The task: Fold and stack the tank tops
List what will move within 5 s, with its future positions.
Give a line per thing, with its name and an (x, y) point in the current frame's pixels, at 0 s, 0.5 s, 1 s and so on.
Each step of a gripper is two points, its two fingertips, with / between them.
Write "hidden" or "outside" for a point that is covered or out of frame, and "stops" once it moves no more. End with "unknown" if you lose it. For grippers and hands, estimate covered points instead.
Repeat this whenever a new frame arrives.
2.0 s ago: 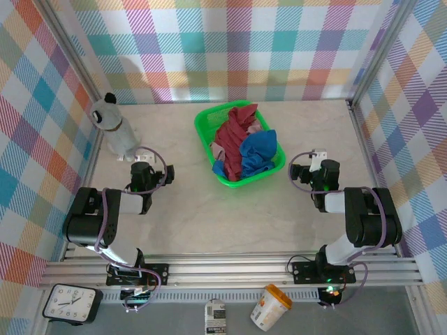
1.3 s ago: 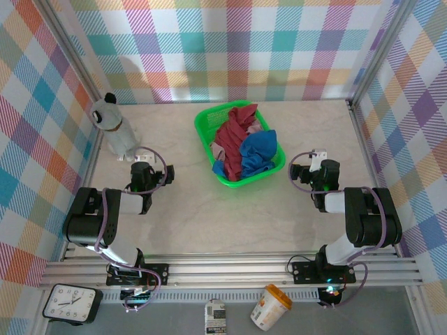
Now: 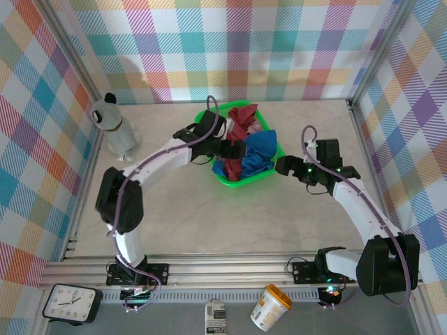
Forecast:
blue tank top: (253, 154) (253, 154) (253, 153) (224, 155) (188, 157) (175, 165) (195, 183) (211, 192) (224, 194) (237, 195) (240, 194)
green plastic basket: (240, 144) (240, 144) (238, 144) (243, 140) (250, 134) (255, 131) (257, 131) (257, 131) (261, 125) (266, 116) (273, 111)
dark red garment: (234, 138) (234, 138) (233, 138) (235, 135) (238, 131) (241, 128) (243, 128) (243, 127) (247, 122) (252, 115) (260, 113)
dusty pink garment: (239, 141) (239, 141) (238, 141) (248, 140) (260, 138) (268, 135) (270, 134) (270, 134) (273, 127) (277, 114) (280, 108)
robot's left gripper: (223, 150)/(242, 152) (249, 152)/(259, 152) (258, 149)/(258, 149) (249, 109)/(249, 109) (189, 95)/(189, 95) (180, 124)/(180, 124) (217, 162)/(217, 162) (250, 179)/(250, 179) (262, 185)/(262, 185) (286, 185)/(290, 184) (270, 182)/(282, 181)
robot's right gripper: (277, 166)/(295, 173) (271, 169)/(282, 177) (274, 166)/(278, 171) (276, 159)/(277, 161) (294, 145)/(296, 146) (303, 137)/(305, 138) (302, 130)/(306, 133) (291, 147)/(299, 156) (290, 150)/(290, 151) (306, 129)/(307, 130) (315, 116)/(318, 119)

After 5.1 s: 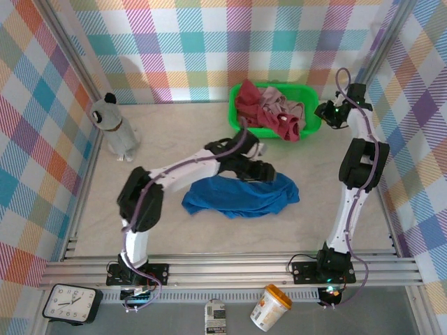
blue tank top: (240, 194) (240, 194) (240, 194) (240, 194) (243, 190) (245, 161) (234, 144) (226, 177) (230, 180) (234, 183) (234, 184)
robot's left gripper: (259, 178)/(272, 178) (185, 180)/(198, 177) (192, 184)/(203, 181) (194, 183)/(201, 181) (209, 172)/(209, 172) (184, 124)/(184, 124) (151, 95)/(152, 95) (148, 130)/(148, 130) (185, 127)/(188, 127) (203, 153)/(216, 154) (225, 215)/(238, 215)
robot's right gripper: (316, 113)/(321, 117) (313, 119)/(325, 128) (278, 173)/(294, 177) (283, 187)/(287, 187) (287, 188)/(288, 188) (294, 146)/(295, 146) (288, 115)/(288, 115) (257, 170)/(257, 170) (260, 190)/(261, 190) (270, 187)/(280, 190) (265, 199)/(277, 203)

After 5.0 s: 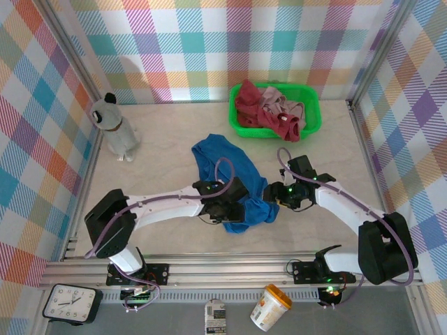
blue tank top: (234, 184) (234, 184) (234, 181) (234, 179) (233, 183) (232, 182) (231, 182) (232, 181) (234, 178) (234, 143) (217, 124)
robot's left gripper: (225, 216)/(239, 216) (227, 228)/(240, 228) (237, 220)/(237, 220) (233, 186)/(233, 186) (201, 186)/(202, 186) (196, 181)/(206, 180) (200, 202)/(210, 200) (207, 199)/(207, 199) (211, 175)/(211, 175) (201, 113)/(201, 113) (157, 92)/(157, 92)
robot's right gripper: (264, 198)/(277, 202) (261, 198)/(273, 202) (266, 200)/(269, 202) (277, 190)/(278, 190) (262, 198)/(262, 198) (252, 187)/(258, 188) (265, 204)/(275, 206) (264, 206)/(274, 208) (272, 198)/(273, 198) (287, 126)/(288, 126) (268, 97)/(269, 97)

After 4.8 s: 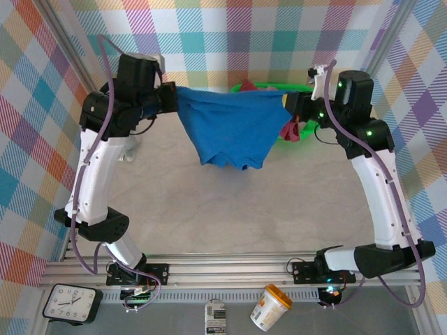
blue tank top: (231, 124) (196, 125) (182, 109) (192, 141) (202, 174) (206, 182) (205, 174) (204, 165) (183, 120) (189, 135) (214, 178)
robot's left gripper: (170, 94)/(171, 94) (140, 80)/(141, 80) (123, 95)/(123, 95) (188, 218)/(188, 218) (187, 237)/(187, 237) (174, 238)/(174, 238) (174, 236)/(174, 236) (172, 187)/(172, 187) (108, 78)/(108, 78) (138, 146)/(138, 146) (191, 226)/(191, 226)
robot's right gripper: (285, 98)/(285, 97) (240, 88)/(241, 88) (232, 93)/(232, 93) (253, 192)/(253, 192) (258, 200)/(262, 200) (271, 207)/(280, 208) (264, 210)/(268, 210) (273, 163)/(273, 163) (235, 52)/(236, 52) (255, 116)/(255, 116) (289, 189)/(290, 189)

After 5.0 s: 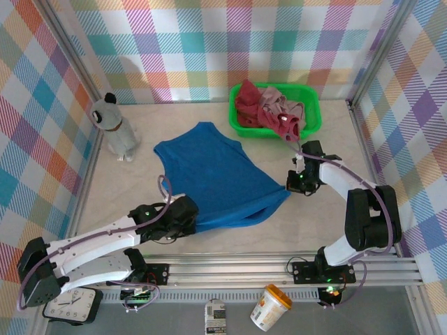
blue tank top: (214, 178) (223, 183) (226, 184) (227, 184) (227, 187) (222, 192) (215, 195) (212, 198) stops
robot's left gripper: (190, 226)/(190, 226) (215, 245)/(219, 245) (210, 208)/(222, 207) (193, 202)/(203, 202) (205, 221)/(217, 221) (179, 188)/(188, 186) (161, 201)/(172, 199) (180, 162)/(193, 159) (196, 151)/(208, 148) (198, 152)/(206, 150) (202, 152)/(202, 152)
robot's right gripper: (289, 189)/(289, 189) (297, 181)/(298, 181) (283, 183)/(291, 185) (258, 200)/(267, 201) (264, 186)/(272, 185) (249, 206)/(259, 204) (243, 228)/(254, 223) (263, 177)/(277, 176) (273, 161)/(286, 159) (272, 160)/(283, 157) (274, 162)/(278, 161)

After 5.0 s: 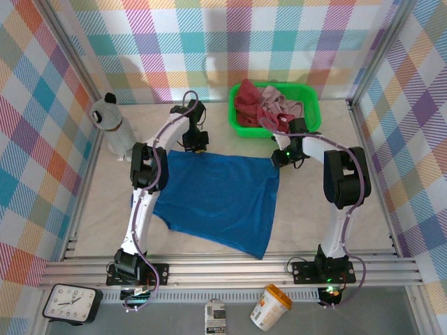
robot's left gripper: (202, 152)/(202, 152) (201, 150)/(201, 150) (200, 150)/(200, 150) (195, 159)/(195, 158) (198, 141)/(198, 141) (199, 144)/(199, 144) (195, 157)/(196, 157) (194, 162)/(196, 162) (186, 157)/(196, 156) (169, 136)/(179, 135) (160, 139)/(170, 139)
robot's right gripper: (274, 162)/(278, 161) (277, 156)/(278, 156) (272, 166)/(272, 166) (273, 171)/(273, 171) (277, 160)/(278, 160) (277, 156)/(277, 155) (273, 173)/(273, 173) (271, 182)/(272, 180) (264, 178)/(271, 171) (252, 174)/(261, 173) (252, 177)/(260, 178)

